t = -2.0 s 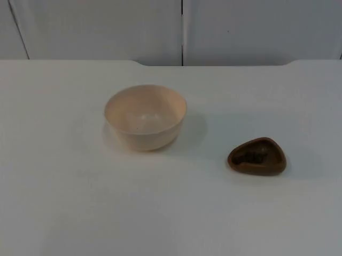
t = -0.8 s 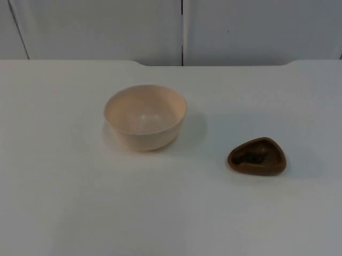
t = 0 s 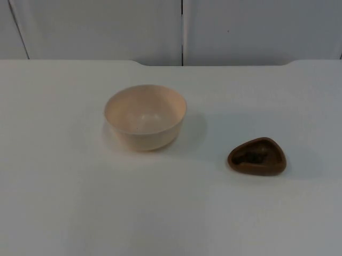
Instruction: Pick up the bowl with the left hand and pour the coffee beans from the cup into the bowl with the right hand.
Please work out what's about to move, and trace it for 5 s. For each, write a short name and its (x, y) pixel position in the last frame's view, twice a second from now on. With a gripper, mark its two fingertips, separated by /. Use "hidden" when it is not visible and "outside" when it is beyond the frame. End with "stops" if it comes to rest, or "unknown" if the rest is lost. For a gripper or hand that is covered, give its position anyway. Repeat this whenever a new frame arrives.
robot's left gripper: outside outside outside outside/(12, 42) outside/(40, 60) (34, 83)/(84, 73) (58, 72)/(105, 60) (75, 99)/(117, 86) (73, 111)/(112, 97) (79, 121)/(116, 108) (84, 123)/(116, 112)

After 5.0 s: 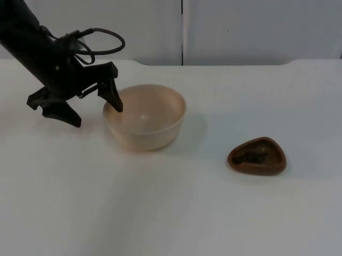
pale pink bowl: (145, 117) (145, 117) (143, 117) (141, 117) (143, 110) (146, 102) (149, 98) (134, 148) (168, 180) (174, 180) (170, 174)
robot's left gripper: (84, 123)/(116, 112) (94, 127)/(120, 119) (94, 128)/(120, 119) (101, 125)/(114, 121) (107, 119)/(108, 119) (101, 106)/(101, 106) (111, 99)/(111, 98) (86, 148)/(87, 148) (125, 171)/(125, 171) (131, 169)/(131, 169) (129, 168)/(130, 168)

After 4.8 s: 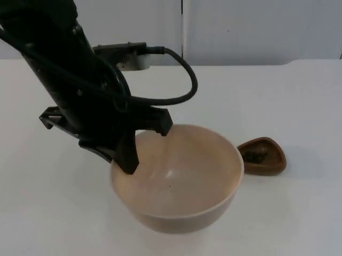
pale pink bowl: (177, 178) (160, 168) (159, 165) (158, 162) (158, 161) stops
robot's left gripper: (131, 170)/(132, 170) (117, 163)/(117, 163) (113, 158)/(113, 158) (113, 158)/(113, 158) (113, 157)/(114, 157) stops
robot's right gripper: outside outside outside outside outside (303, 57)/outside (274, 101)/(324, 94) (263, 135)/(308, 127) (258, 156)/(302, 148) (259, 155)/(296, 149) (264, 155)/(291, 150)

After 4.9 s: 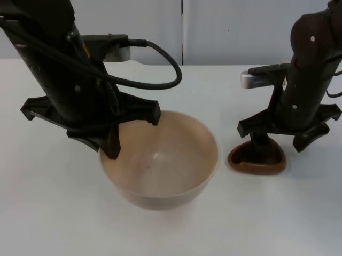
brown wooden cup: (258, 157) (260, 149) (262, 142) (264, 134) (273, 105) (297, 63) (315, 53) (301, 55) (247, 50) (237, 36) (226, 23)
coffee beans: (250, 158) (252, 151) (253, 144) (255, 137) (261, 108) (281, 66) (299, 57) (285, 59) (229, 57) (220, 49) (210, 40)
robot's right gripper: (261, 155)/(293, 149) (274, 153)/(281, 152) (276, 156)/(284, 154) (283, 128)/(288, 127) (286, 95)/(292, 95) (326, 47)/(333, 46) (341, 36)/outside (333, 51)/(340, 49) (258, 27)/(265, 23) (243, 13)/(248, 7) outside

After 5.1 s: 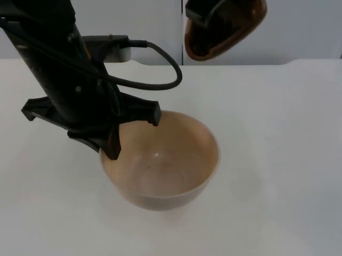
brown wooden cup: (224, 20) (219, 9) (213, 2) (202, 2) (186, 1) (186, 1) (186, 1) (193, 1) (201, 4) (205, 11) (213, 32)
coffee beans: (208, 38) (203, 32) (198, 30) (188, 55) (166, 157) (160, 188) (158, 188) (158, 188) (158, 187) stops

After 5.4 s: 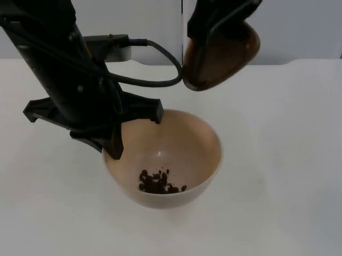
pale pink bowl: (162, 159) (165, 155) (162, 152) (164, 174) (165, 171) stops
brown wooden cup: (220, 51) (222, 64) (263, 45) (278, 100) (282, 145) (283, 158) (282, 162) (282, 165) stops
coffee beans: (158, 185) (162, 181) (158, 179) (158, 198) (162, 195) stops
robot's left gripper: (117, 155)/(118, 155) (120, 152)/(120, 152) (119, 148)/(119, 148) (124, 168)/(125, 168) (128, 167)/(129, 167) (128, 166)/(128, 166) (128, 167)/(128, 167) (119, 168)/(135, 171) (104, 144)/(152, 153) (94, 75)/(148, 81) (78, 51)/(136, 56)
robot's right gripper: (226, 20)/(231, 13) (234, 40)/(239, 36) (281, 30)/(287, 29) (298, 88)/(304, 86) (303, 143)/(309, 142) (305, 160)/(311, 158) (302, 159)/(308, 158) (297, 160)/(312, 158) (291, 127)/(321, 122) (324, 43)/outside outside

